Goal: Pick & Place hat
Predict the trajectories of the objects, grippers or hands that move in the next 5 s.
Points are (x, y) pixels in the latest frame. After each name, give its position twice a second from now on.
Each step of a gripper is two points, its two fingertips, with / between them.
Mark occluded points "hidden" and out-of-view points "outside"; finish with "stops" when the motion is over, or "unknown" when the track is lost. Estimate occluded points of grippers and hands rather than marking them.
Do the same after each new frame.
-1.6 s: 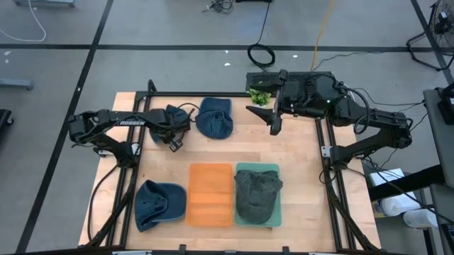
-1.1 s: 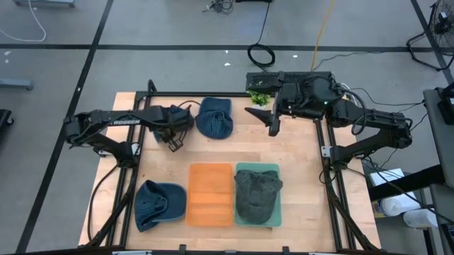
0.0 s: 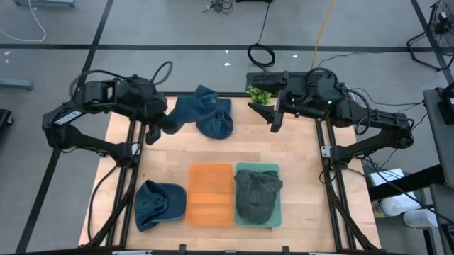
blue baseball cap: (190, 108) (199, 106) (218, 114) (231, 121) (233, 123) (235, 126) (234, 140) (218, 144) (212, 144) (212, 145) (207, 148)
robot's left gripper: (174, 125)/(174, 125) (183, 123)/(183, 124) (206, 128)/(206, 129) (220, 135)/(220, 135) (219, 135)/(219, 135) (217, 127)/(216, 130) (205, 105)/(201, 114) (208, 114)/(201, 127) (218, 126)/(212, 137) (210, 137)/(210, 138) (198, 137)/(198, 137)
robot's right gripper: (248, 102)/(253, 85) (266, 101)/(270, 76) (263, 111)/(262, 88) (259, 134)/(255, 114) (256, 129)/(255, 122) (257, 125)/(257, 124) (248, 130)/(248, 130) (223, 135)/(223, 135) (218, 132)/(218, 131) (218, 130)/(218, 129) (228, 131)/(224, 118)

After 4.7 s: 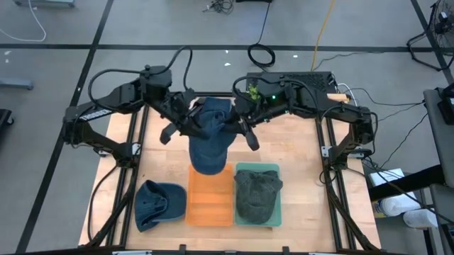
blue baseball cap: (211, 146) (204, 149) (203, 158) (207, 174) (209, 185) (214, 190) (215, 189) (213, 188) (212, 184) stops
robot's left gripper: (208, 138)/(207, 139) (195, 137)/(194, 137) (197, 152)/(197, 152) (200, 170)/(200, 170) (202, 178)/(201, 178) (210, 188)/(210, 188) (213, 177)/(209, 183) (208, 162)/(203, 170) (199, 145)/(196, 153) (188, 131)/(189, 140) (185, 121)/(186, 132)
robot's right gripper: (218, 130)/(217, 127) (239, 131)/(234, 113) (255, 124)/(250, 105) (256, 122)/(252, 102) (256, 122)/(251, 102) (256, 121)/(251, 101) (256, 120)/(251, 100) (256, 120)/(251, 101) (255, 119)/(251, 99) (254, 114)/(251, 93) (254, 116)/(251, 92)

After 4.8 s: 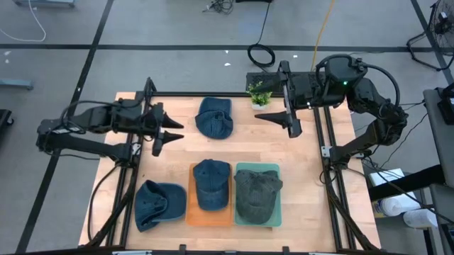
blue baseball cap: (214, 118) (214, 118) (214, 118) (214, 118) (214, 118) (214, 120) (213, 123) (207, 127) (198, 128) (194, 134) (197, 142)
robot's left gripper: (183, 127)/(183, 135) (192, 108)/(197, 120) (207, 100)/(215, 113) (206, 114)/(210, 126) (200, 122)/(199, 135) (205, 126)/(203, 138) (202, 135)/(202, 136) (196, 137)/(196, 137) (184, 133)/(184, 134) (184, 130)/(183, 130) (178, 136)/(178, 137)
robot's right gripper: (254, 115)/(251, 92) (254, 118)/(251, 94) (255, 121)/(251, 98) (256, 124)/(251, 100) (257, 126)/(252, 103) (257, 127)/(252, 102) (257, 127)/(252, 102) (254, 111)/(254, 86) (253, 106)/(256, 83) (248, 115)/(251, 92) (232, 132)/(234, 107)

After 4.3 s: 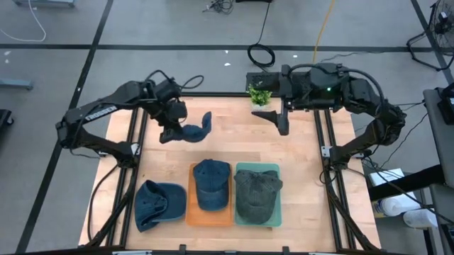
blue baseball cap: (193, 130) (196, 139) (199, 148) (202, 157) (205, 168) (206, 164) (204, 161) (222, 171) (214, 164) (211, 167) (211, 164)
robot's left gripper: (182, 133)/(182, 133) (181, 130)/(181, 130) (182, 147)/(182, 148) (194, 157)/(194, 158) (194, 166)/(194, 167) (196, 162)/(196, 162) (196, 157)/(195, 157) (207, 132)/(199, 144) (211, 134)/(205, 147) (209, 148)/(208, 150) (205, 148)/(204, 150)
robot's right gripper: (252, 112)/(255, 89) (239, 125)/(241, 100) (226, 146)/(226, 120) (220, 157)/(219, 132) (222, 162)/(219, 136) (221, 160)/(219, 147) (219, 159)/(219, 159) (222, 161)/(222, 161) (218, 159)/(218, 159) (212, 159)/(212, 159) (211, 158)/(211, 157)

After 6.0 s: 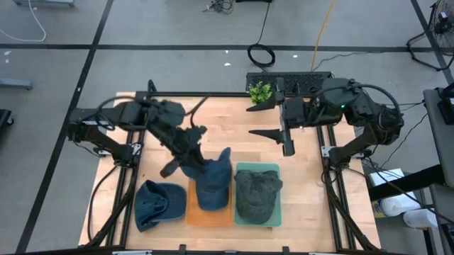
blue baseball cap: (210, 170) (206, 193) stops
robot's left gripper: (206, 169)/(205, 170) (209, 191)/(208, 192) (207, 197)/(207, 198) (209, 175)/(209, 176) (212, 164)/(211, 171) (211, 146)/(209, 163) (167, 157)/(171, 173) (151, 164)/(158, 181) (154, 186)/(158, 206) (155, 201)/(160, 220) (157, 203)/(161, 222)
robot's right gripper: (248, 131)/(247, 112) (248, 130)/(246, 111) (248, 130)/(246, 112) (248, 131)/(246, 112) (248, 132)/(247, 113) (248, 132)/(247, 112) (249, 133)/(247, 114) (248, 133)/(246, 115) (235, 145)/(234, 127) (239, 153)/(237, 135) (240, 156)/(238, 138)

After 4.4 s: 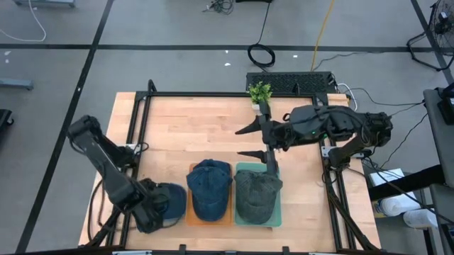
blue baseball cap: (158, 204) (158, 204) (158, 203) (155, 197) (154, 185) (161, 170) (172, 130) (179, 94) (193, 81) (206, 80) (218, 77)
robot's left gripper: (154, 197)/(159, 217) (157, 203)/(163, 222) (152, 205)/(155, 219) (147, 207)/(147, 208) (146, 197)/(146, 197) (160, 177)/(160, 177) (179, 144)/(179, 144) (182, 103)/(182, 103) (200, 94)/(200, 94) (210, 97)/(210, 97) (207, 98)/(210, 104)
robot's right gripper: (237, 152)/(236, 134) (240, 155)/(238, 138) (241, 157)/(238, 139) (241, 156)/(238, 139) (239, 152)/(238, 134) (235, 145)/(235, 124) (221, 131)/(224, 113) (219, 115)/(226, 101) (219, 121)/(217, 106) (218, 115)/(217, 111) (240, 96)/(240, 96)

